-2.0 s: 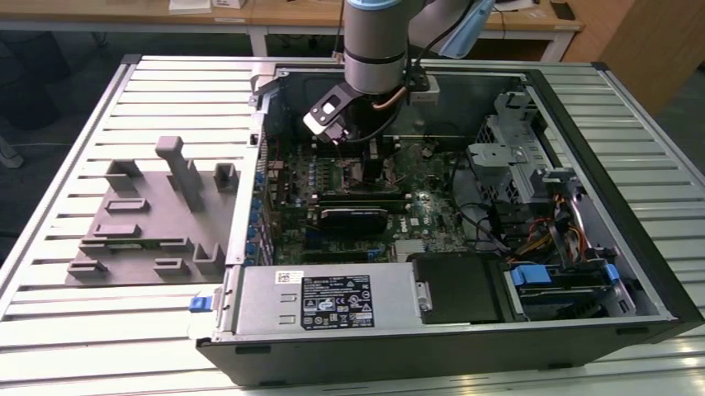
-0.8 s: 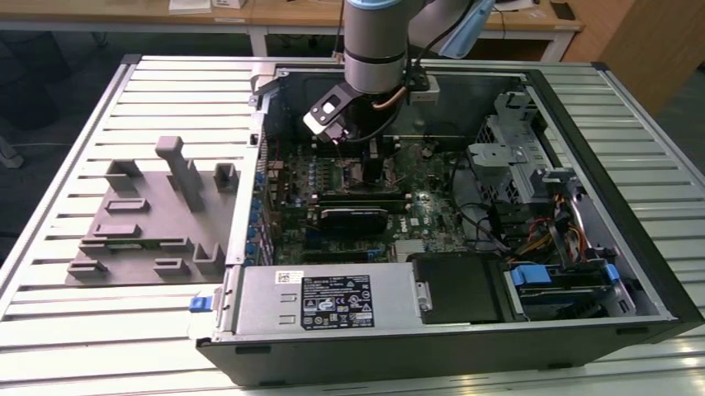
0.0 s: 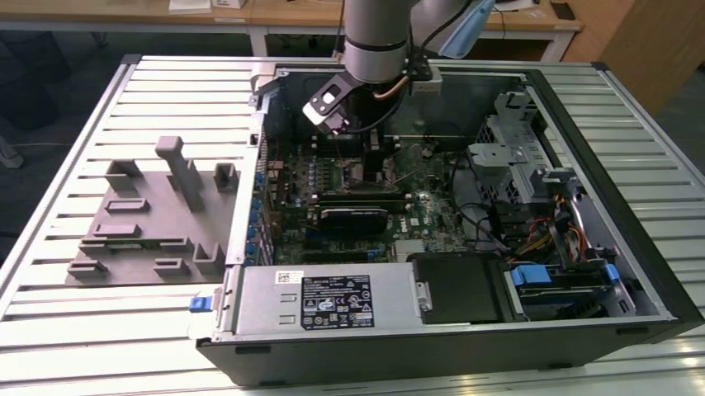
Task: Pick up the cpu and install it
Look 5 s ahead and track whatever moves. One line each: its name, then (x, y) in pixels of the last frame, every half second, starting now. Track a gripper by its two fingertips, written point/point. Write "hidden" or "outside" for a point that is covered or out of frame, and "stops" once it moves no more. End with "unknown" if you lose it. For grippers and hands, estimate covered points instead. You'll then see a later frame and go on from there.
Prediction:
gripper: (369, 181)/(367, 158) (370, 176)/(368, 154) (370, 172)/(368, 150) (370, 172)/(368, 150) (370, 170)/(368, 154) (370, 167)/(369, 158) (369, 163)/(369, 162) stops

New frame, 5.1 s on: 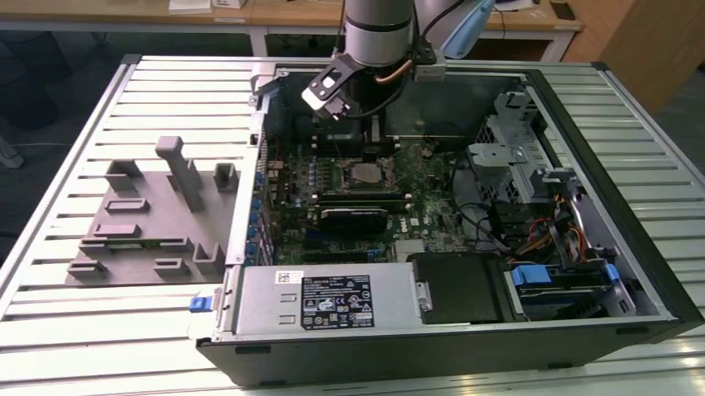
gripper: (369, 160)/(369, 160) (370, 157)/(370, 157) (370, 154)/(370, 154) (370, 152)/(370, 152) (370, 152)/(370, 152) (373, 152)/(373, 152) (377, 152)/(377, 152) (382, 152)/(382, 151) (388, 152)/(388, 151) (394, 152)/(394, 151) (401, 151)/(401, 151)

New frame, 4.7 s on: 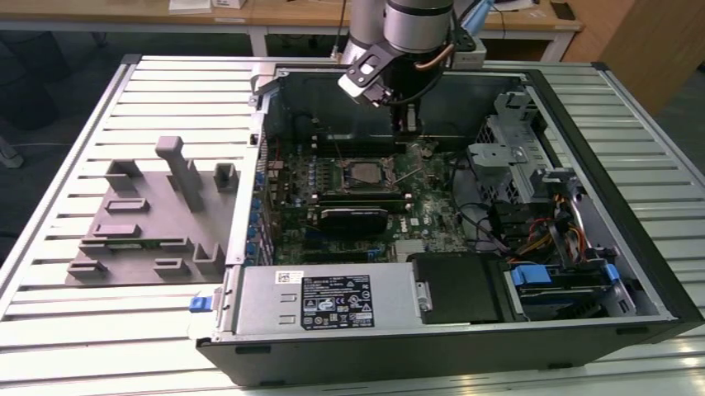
gripper: (397, 152)/(397, 151) (404, 151)/(404, 151) (410, 151)/(410, 151) (417, 151)/(417, 151) (424, 151)/(424, 151) (429, 151)/(429, 151) (433, 151)/(433, 151) (433, 153)/(433, 152) (432, 156)/(432, 156) stops

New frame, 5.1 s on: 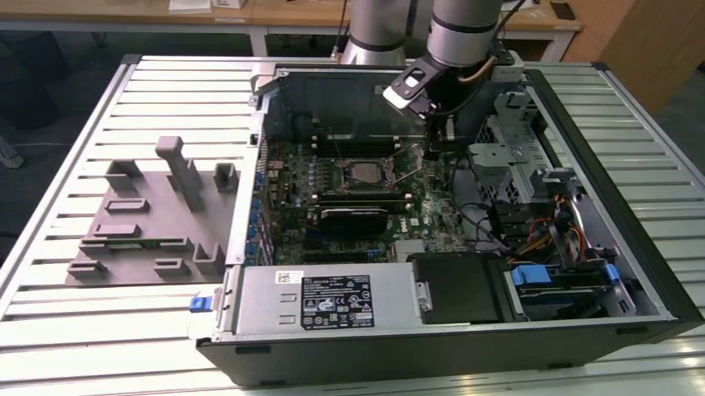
metal CPU socket load plate: (405, 164) (405, 163) (401, 161) (397, 160) (394, 159) (391, 159) (388, 158) (370, 166) (367, 173) stops
gripper: (431, 159)/(431, 158) (427, 159)/(427, 158) (422, 159)/(422, 158) (417, 159)/(417, 158) (410, 159)/(410, 158) (403, 159)/(403, 158) (399, 159)/(399, 159) (397, 159)/(397, 159) (397, 159)/(397, 159) (395, 159)/(395, 159) (391, 160)/(391, 160)

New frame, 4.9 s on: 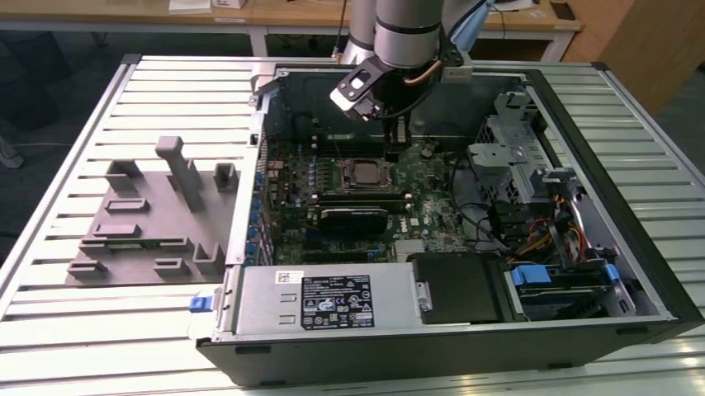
gripper: (391, 160)/(391, 160) (388, 163)/(388, 162) (384, 165)/(384, 165) (378, 166)/(378, 166) stops

